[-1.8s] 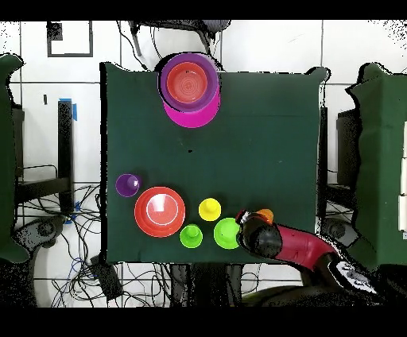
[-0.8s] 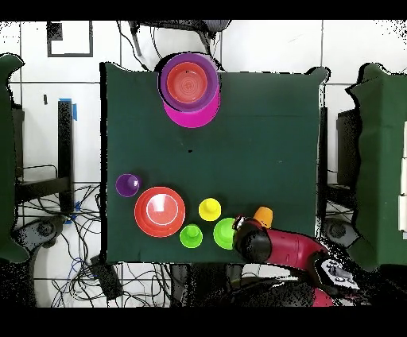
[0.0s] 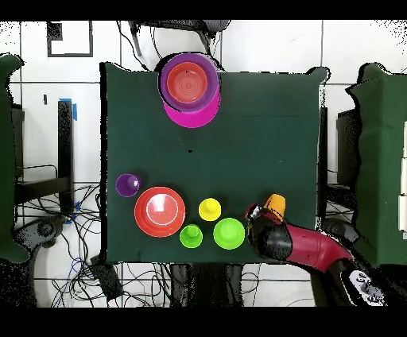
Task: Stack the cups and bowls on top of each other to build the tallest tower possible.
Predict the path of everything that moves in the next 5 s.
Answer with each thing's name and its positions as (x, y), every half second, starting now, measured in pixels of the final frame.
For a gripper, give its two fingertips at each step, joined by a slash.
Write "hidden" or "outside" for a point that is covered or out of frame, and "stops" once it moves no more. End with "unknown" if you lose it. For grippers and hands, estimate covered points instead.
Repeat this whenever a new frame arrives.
orange cup: (274, 207) (272, 210) (261, 214) (252, 213) (249, 213) (249, 212) hidden hidden (257, 195) (257, 191) hidden
gripper: (260, 211)/(260, 211) (259, 213)/(259, 213) (248, 218)/(248, 218) (238, 217)/(238, 217) (235, 216)/(235, 216) (235, 214)/(235, 214) (238, 212)/(238, 212) (241, 207)/(241, 207) (244, 198)/(244, 198) (245, 195)/(245, 195) (246, 201)/(246, 201)

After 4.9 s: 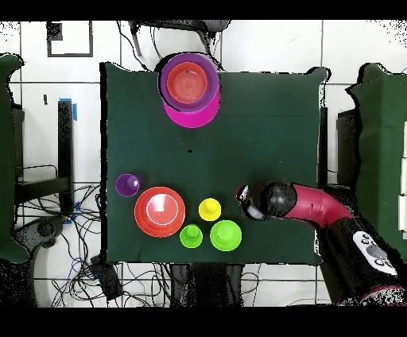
orange cup: hidden hidden hidden hidden (258, 192) (260, 191) (259, 189) (261, 185) (263, 185) (262, 186) (256, 186)
gripper: (245, 200)/(245, 200) (250, 198)/(250, 198) (253, 193)/(253, 193) (248, 190)/(248, 190) (245, 190)/(245, 190) (247, 189)/(247, 189) (247, 188)/(247, 188) (250, 183)/(250, 183) (253, 183)/(253, 183) (252, 185)/(252, 185) (245, 184)/(245, 184)

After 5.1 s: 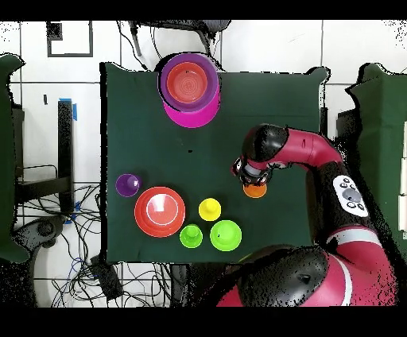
orange cup: (254, 186) (253, 189) (255, 186) (258, 184) (260, 181) (260, 179) hidden hidden hidden hidden hidden
gripper: (244, 184)/(244, 184) (242, 187)/(242, 187) (239, 184)/(249, 190) (244, 185)/(254, 191) (251, 178)/(261, 184) (252, 170)/(262, 176) (252, 173)/(252, 173) (249, 175)/(249, 175) (249, 176)/(249, 176) (254, 158)/(254, 158) (245, 137)/(245, 137)

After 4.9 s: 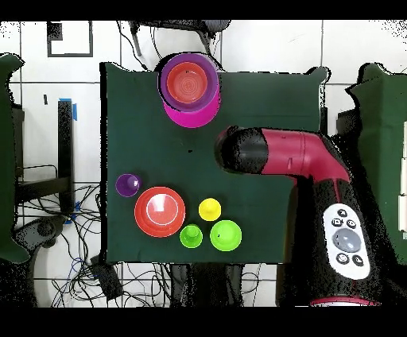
orange cup: hidden hidden (223, 90) (205, 76) (190, 69) hidden hidden hidden hidden hidden hidden
gripper: (248, 143)/(248, 143) (233, 114)/(233, 114) (215, 85)/(215, 85) (194, 66)/(194, 66) (176, 61)/(176, 61) (160, 68)/(160, 68) (161, 73)/(161, 73) (167, 73)/(167, 73) (171, 68)/(171, 68) (173, 63)/(173, 63) (176, 69)/(176, 69)

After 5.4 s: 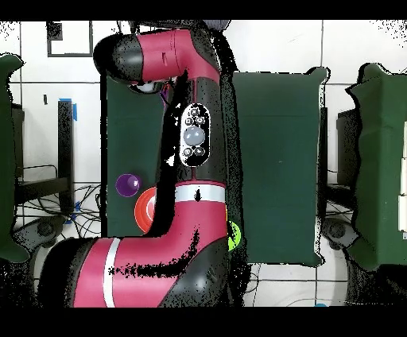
gripper: (172, 73)/(172, 73) (166, 79)/(173, 81) (168, 79)/(181, 82) (171, 78)/(184, 82) (165, 73)/(178, 77) (162, 68)/(176, 73) (163, 79)/(177, 84) (166, 97)/(179, 102) (159, 121)/(171, 127) (146, 138)/(158, 144) (137, 147)/(148, 154)

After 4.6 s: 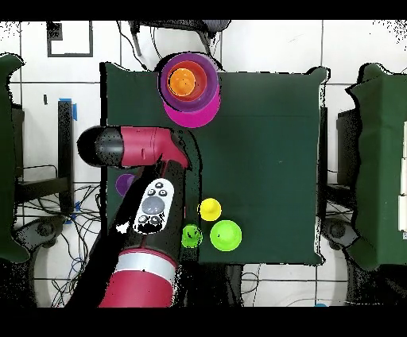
gripper: (146, 139)/(158, 144) (137, 147)/(148, 154) (136, 156)/(146, 163) (132, 162)/(142, 168) (117, 166)/(127, 173) (112, 166)/(123, 174) (117, 167)/(126, 175) (117, 177)/(127, 185) (117, 184)/(126, 192) (116, 181)/(125, 188) (122, 185)/(122, 185)

